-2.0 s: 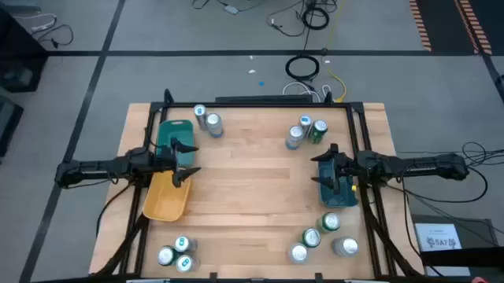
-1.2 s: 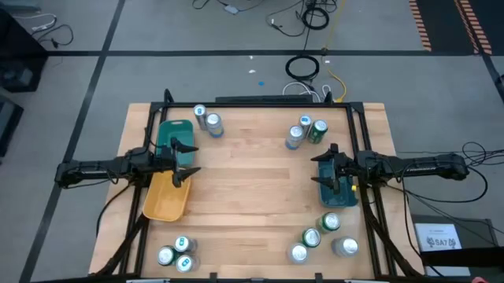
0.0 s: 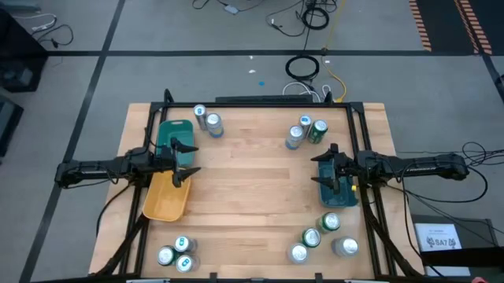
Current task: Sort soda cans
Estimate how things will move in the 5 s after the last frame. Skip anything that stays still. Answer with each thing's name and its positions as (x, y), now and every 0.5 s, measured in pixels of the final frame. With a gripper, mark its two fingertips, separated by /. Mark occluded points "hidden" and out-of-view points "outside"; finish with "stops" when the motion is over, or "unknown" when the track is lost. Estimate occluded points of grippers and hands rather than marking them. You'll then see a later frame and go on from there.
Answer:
robot's left gripper: (199, 150)/(201, 169) (199, 150)/(201, 169) (199, 150)/(201, 169) (199, 152)/(200, 167) (197, 145)/(198, 153) (195, 143)/(198, 152) (194, 140)/(206, 150) (191, 166)/(208, 170) (178, 179)/(196, 181) (177, 185)/(196, 186) (180, 193)/(194, 194)

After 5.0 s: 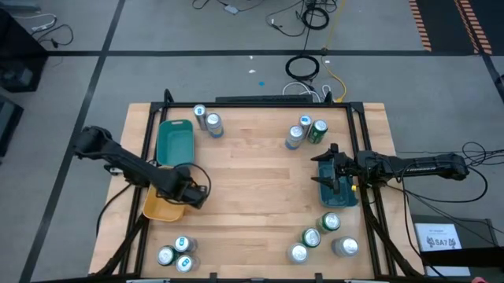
orange plastic tray: (167, 193) (172, 195) (207, 191) (244, 174) stops
green plastic tray: (175, 144) (175, 144) (175, 144) (175, 144) (175, 144) (175, 144) (175, 144) (175, 144) (175, 144) (175, 144) (178, 155)
robot's left gripper: (180, 193)/(194, 194) (193, 197)/(195, 197) (226, 187)/(226, 187) (261, 174)/(261, 174) (256, 172)/(257, 172) (255, 171)/(259, 171) (251, 156)/(257, 158) (196, 143)/(202, 145) (190, 147)/(195, 148) (188, 144)/(194, 145) (192, 154)/(198, 154)

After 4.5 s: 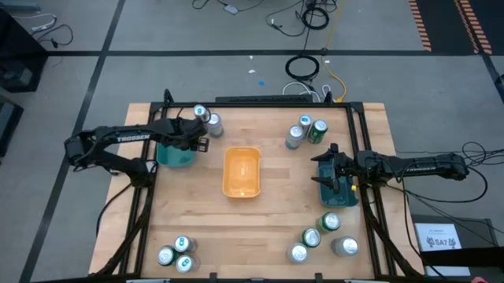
green plastic tray: (175, 144) (178, 155) (182, 165) (191, 174) (198, 175) stops
robot's left gripper: (188, 144)/(194, 145) (192, 154)/(198, 154) (198, 167)/(198, 167) (212, 183)/(212, 183) (216, 181)/(216, 181) (215, 182)/(217, 182) (211, 178)/(214, 178) (216, 168)/(219, 168) (243, 181)/(245, 183) (246, 176)/(247, 179) (230, 179)/(230, 182)
robot's right gripper: (310, 178)/(310, 160) (310, 178)/(310, 160) (310, 178)/(310, 160) (310, 178)/(310, 160) (310, 178)/(310, 160) (310, 178)/(310, 160) (310, 178)/(310, 160) (310, 178)/(310, 160) (310, 177)/(310, 161) (315, 163)/(313, 149) (313, 148)/(327, 142)

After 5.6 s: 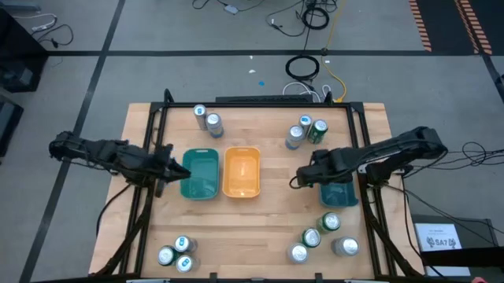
dark teal plastic tray: (337, 181) (337, 181) (323, 179) (308, 175) (296, 172) stops
robot's left gripper: (191, 173)/(191, 176) (180, 169)/(180, 172) stops
robot's right gripper: (308, 181)/(326, 180) (319, 187)/(324, 187) (304, 181)/(304, 181) (282, 176)/(282, 176) (276, 178)/(276, 178) (276, 181)/(276, 181) (273, 179)/(278, 179) (283, 160)/(293, 159) (293, 154)/(304, 149) (301, 154)/(320, 143) (300, 154)/(318, 145)

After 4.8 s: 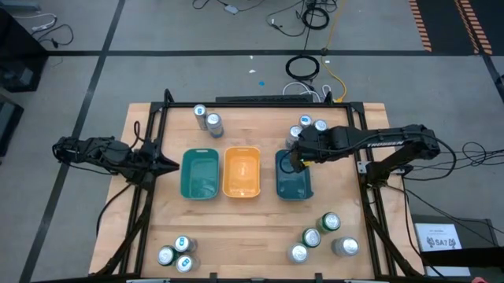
green soda can: (317, 132) (317, 132) (317, 132) (317, 132) (317, 132) (321, 134) (328, 138) (310, 153) (298, 160) (290, 162) (286, 162)
robot's right gripper: (297, 157)/(315, 147) (311, 143)/(330, 134) (315, 132)/(330, 122) (315, 131)/(327, 119) (314, 133)/(324, 121) (319, 133)/(328, 125) (325, 138)/(336, 131) (311, 151)/(321, 142) (289, 164)/(298, 154) (283, 164)/(292, 154) (281, 167)/(290, 156)

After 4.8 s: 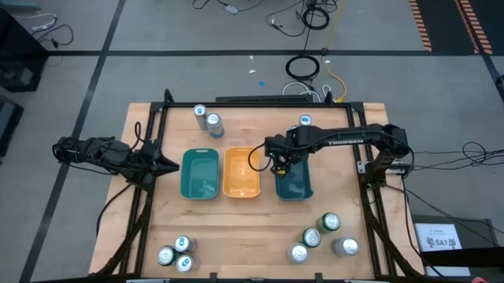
robot's right gripper: (282, 166)/(291, 155) (282, 166)/(291, 155) (281, 164)/(291, 154) (281, 166)/(291, 155) (280, 168)/(293, 154) (284, 168)/(299, 154) (305, 185)/(320, 169) (323, 207)/(340, 192) (326, 224)/(345, 213) (324, 230)/(342, 220) (326, 226)/(339, 219)

